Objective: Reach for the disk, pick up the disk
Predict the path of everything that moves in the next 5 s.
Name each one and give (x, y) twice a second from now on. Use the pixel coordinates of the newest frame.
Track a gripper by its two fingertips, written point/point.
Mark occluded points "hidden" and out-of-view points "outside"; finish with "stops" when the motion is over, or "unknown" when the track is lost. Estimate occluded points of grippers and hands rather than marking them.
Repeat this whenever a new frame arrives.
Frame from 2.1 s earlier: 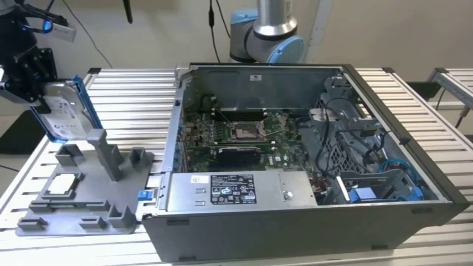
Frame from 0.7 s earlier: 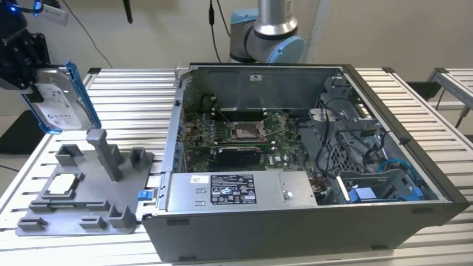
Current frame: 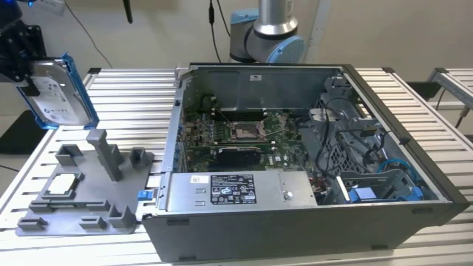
hard disk in blue caddy: (55, 93) (53, 88) (51, 83) (49, 79) (47, 75) (43, 67) (39, 59) (36, 53) (32, 46) (29, 40) (25, 33)
black two-finger gripper: (33, 95)/(37, 91) (30, 91)/(34, 86) (27, 86)/(32, 82) (25, 82)/(29, 78) (21, 77)/(27, 72) (16, 69)/(21, 65) (13, 64)/(18, 61) outside outside outside outside

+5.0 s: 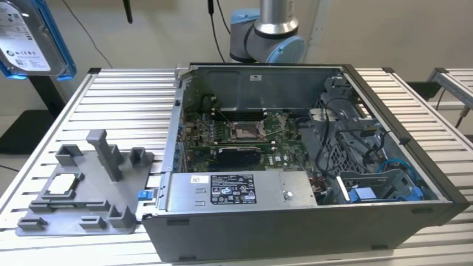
hard disk in blue caddy: (25, 33) (25, 33) (25, 33) (27, 33) (31, 33) (37, 33) (44, 33) (51, 33) (58, 33) (65, 33) (72, 33)
black two-finger gripper: outside outside outside outside outside (4, 28)/(10, 25) (12, 28)/(18, 25) (19, 28)/(25, 25) (27, 28)/(33, 25) (35, 28)/(40, 25) (42, 28)/(47, 25)

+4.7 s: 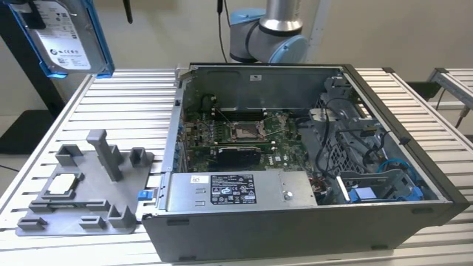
hard disk in blue caddy: (68, 33) (75, 33) (81, 33) (88, 33) (95, 33) (106, 33) (115, 33) (125, 33) (137, 33) (147, 33) (157, 33)
black two-finger gripper: (38, 28)/(43, 25) (45, 28)/(50, 25) (52, 28)/(57, 25) (60, 28)/(64, 25) (68, 28)/(72, 25) (79, 28)/(83, 25) (89, 28)/(93, 25) (100, 29)/(103, 25) (112, 29)/(116, 25) (123, 29)/(127, 25) (135, 29)/(138, 25)

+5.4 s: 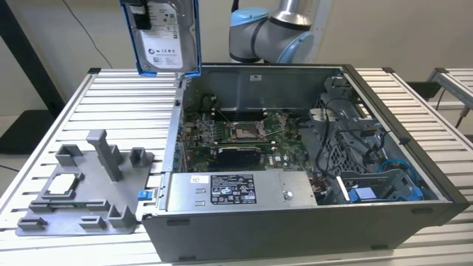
hard disk in blue caddy: (165, 33) (176, 32) (187, 32) (198, 32) (209, 32) (220, 32) (230, 32) (241, 31) (252, 31) (264, 31) (275, 31)
black two-finger gripper: (143, 29)/(146, 25) (155, 29)/(158, 25) (167, 29)/(169, 25) (178, 29)/(180, 25) (190, 29)/(191, 25) (201, 29)/(202, 25) (212, 29)/(213, 25) (224, 29)/(224, 25) (235, 29)/(235, 25) (247, 29)/(247, 25) (259, 29)/(258, 25)

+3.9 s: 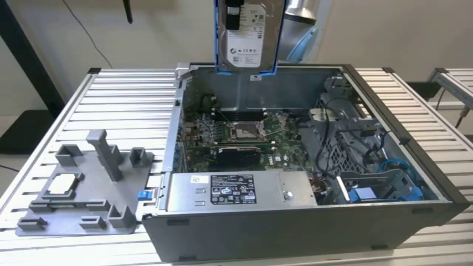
hard disk in blue caddy: (250, 31) (261, 31) (273, 31) (284, 31) (296, 30) (307, 30) (317, 30) (327, 30) (337, 30) (346, 30) (356, 30)
black two-finger gripper: (233, 29)/(233, 25) (245, 29)/(244, 25) (256, 29)/(256, 25) (268, 29)/(267, 26) (280, 29)/(278, 26) (291, 30)/(289, 26) (302, 30)/(300, 26) (312, 30)/(310, 26) (322, 30)/(320, 26) (332, 30)/(329, 26) (341, 30)/(338, 27)

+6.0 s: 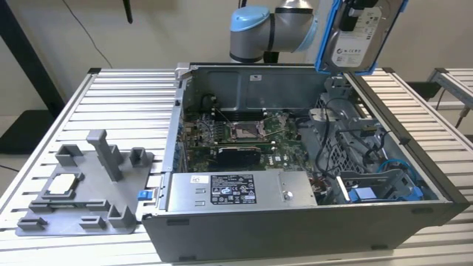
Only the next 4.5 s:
hard disk in blue caddy: (360, 30) (360, 30) (362, 32) (365, 35) (369, 38) (373, 41) (377, 45) (382, 49) (386, 53) (389, 56)
black two-finger gripper: (347, 30)/(344, 27) (347, 30)/(344, 27) (348, 32)/(345, 28) (350, 34)/(347, 31) (353, 38)/(350, 34) (356, 42)/(353, 38) (360, 46)/(356, 42) (364, 50)/(360, 46) (367, 55)/(364, 50) (370, 58)/(366, 52)

